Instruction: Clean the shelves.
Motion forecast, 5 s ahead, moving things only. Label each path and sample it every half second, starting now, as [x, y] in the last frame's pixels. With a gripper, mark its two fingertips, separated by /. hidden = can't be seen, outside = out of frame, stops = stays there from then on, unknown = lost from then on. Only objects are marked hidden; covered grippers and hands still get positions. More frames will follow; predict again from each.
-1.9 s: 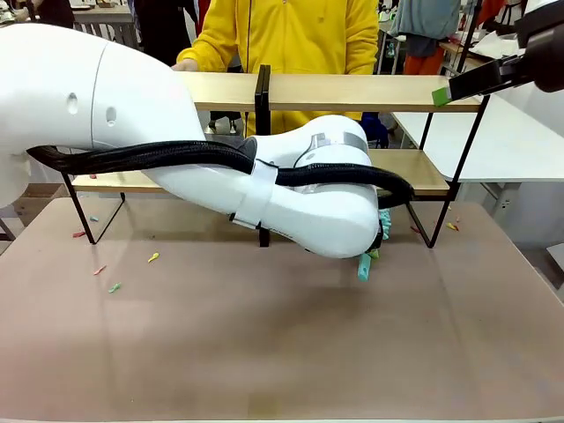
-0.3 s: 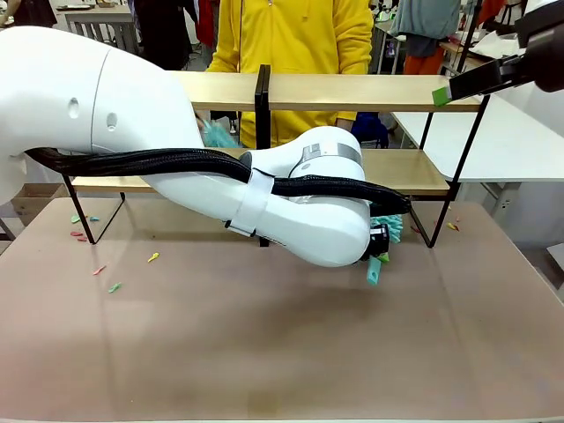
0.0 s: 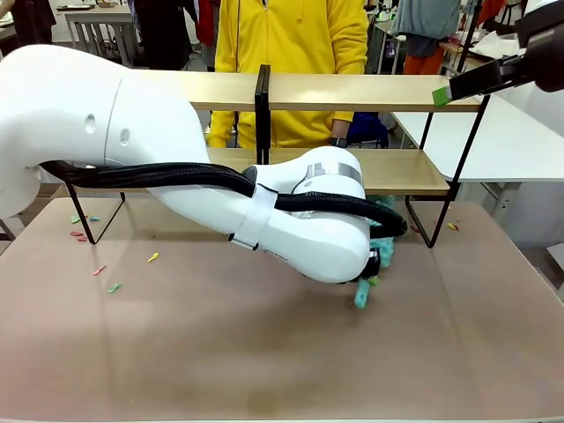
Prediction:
turquoise microfiber duster: [373, 240] [365, 238] [357, 236] [360, 244] [379, 252] [392, 250] [405, 248] [406, 245] [382, 242] [367, 255] [375, 257]
robot's left gripper: [379, 281]/[374, 282] [367, 282]/[362, 283] [361, 277]/[355, 278] [360, 288]/[354, 290] [389, 300]/[384, 301] [392, 299]/[387, 301] [392, 299]/[387, 301] [401, 299]/[396, 301] [383, 283]/[378, 285] [367, 310]/[362, 312] [382, 305]/[377, 307]

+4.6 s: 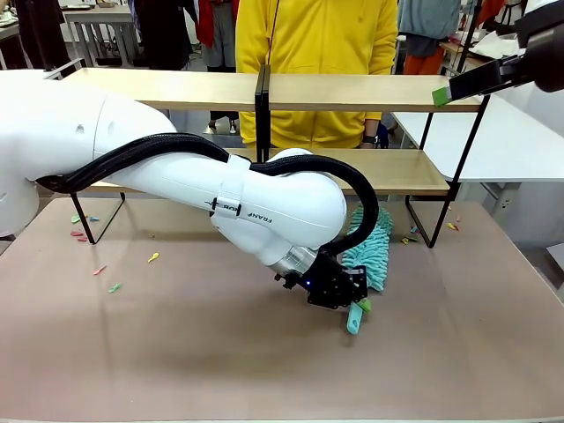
turquoise microfiber duster: [368, 259] [377, 257] [386, 254] [396, 250] [399, 249] [394, 253] [393, 256] [397, 259] [402, 262] [406, 265] [407, 264]
robot's left gripper: [369, 311]/[364, 312] [382, 305]/[377, 307] [382, 305]/[377, 307] [401, 293]/[396, 295] [391, 304]/[386, 306] [392, 305]/[387, 307] [395, 315]/[390, 318] [397, 319]/[392, 322] [397, 319]/[392, 322] [406, 314]/[402, 317] [407, 315]/[402, 318]

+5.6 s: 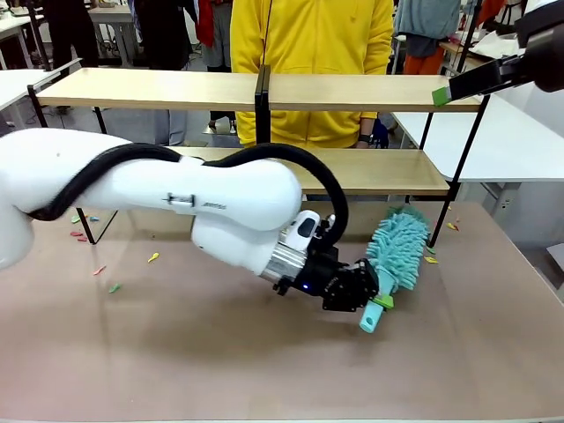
turquoise microfiber duster: [396, 260] [363, 312] [366, 311] [368, 309] [371, 308] [374, 307] [375, 306] [382, 300] [381, 285] [372, 267] [364, 254]
robot's left gripper: [390, 307]/[386, 310] [342, 359]/[336, 362] [342, 367]/[336, 370] [345, 371]/[339, 374] [356, 367]/[351, 371] [355, 366]/[350, 369] [355, 366]/[350, 369] [354, 370]/[349, 371] [345, 340]/[341, 339] [327, 322]/[323, 318] [297, 319]/[293, 314]

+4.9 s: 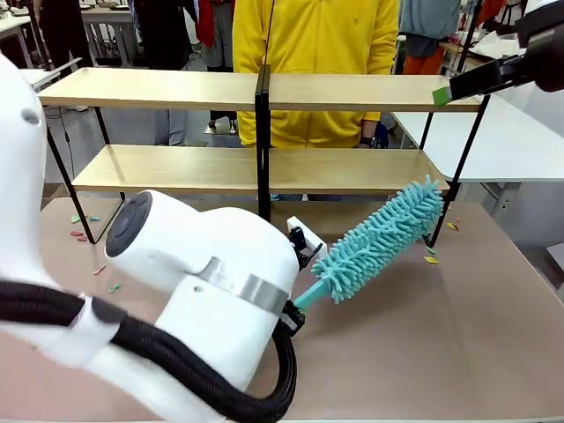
turquoise microfiber duster: [365, 253] [359, 259] [357, 263] [359, 281] [357, 342] [366, 304] [365, 301] [373, 303] [380, 307] [371, 302] [348, 329]
robot's left gripper: [303, 318]/[299, 313] [284, 325]/[280, 320] [288, 326]/[284, 321] [265, 300]/[265, 293] [258, 332]/[260, 325] [266, 315]/[267, 308] [266, 315]/[267, 308] [273, 316]/[273, 310] [275, 319]/[275, 313] [275, 318]/[275, 311] [254, 322]/[255, 316]

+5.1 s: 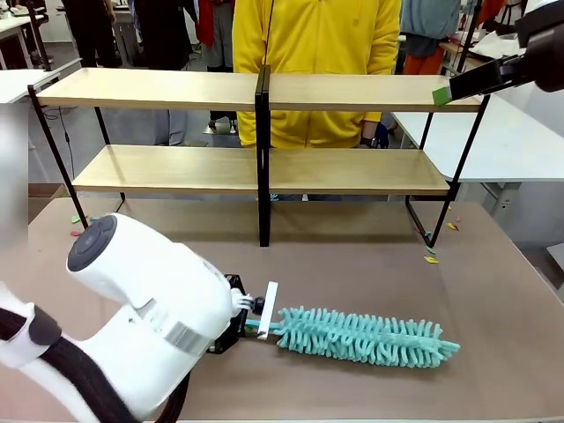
turquoise microfiber duster: [343, 337] [333, 335] [323, 334] [314, 332] [304, 331] [294, 329] [285, 329] [276, 332] [268, 336] [260, 340] [250, 348]
robot's left gripper: [248, 330]/[249, 323] [220, 280]/[222, 274] [183, 259]/[184, 253] [185, 281]/[186, 275] [185, 281]/[186, 275] [204, 294]/[205, 288] [211, 307]/[214, 302] [198, 300]/[202, 296] [198, 300]/[202, 296] [186, 299]/[191, 295] [192, 295]/[194, 294]

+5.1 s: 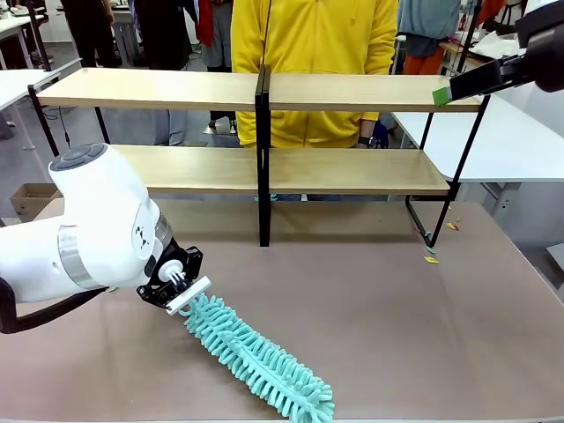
turquoise microfiber duster: [248, 350] [207, 363] [148, 344] [102, 240] [70, 168] [60, 144] [57, 139] [56, 138] [53, 127] [38, 74] [27, 49]
robot's left gripper: [191, 296]/[192, 295] [150, 300]/[152, 299] [90, 279]/[93, 277] [50, 214]/[53, 212] outside outside outside outside outside outside outside

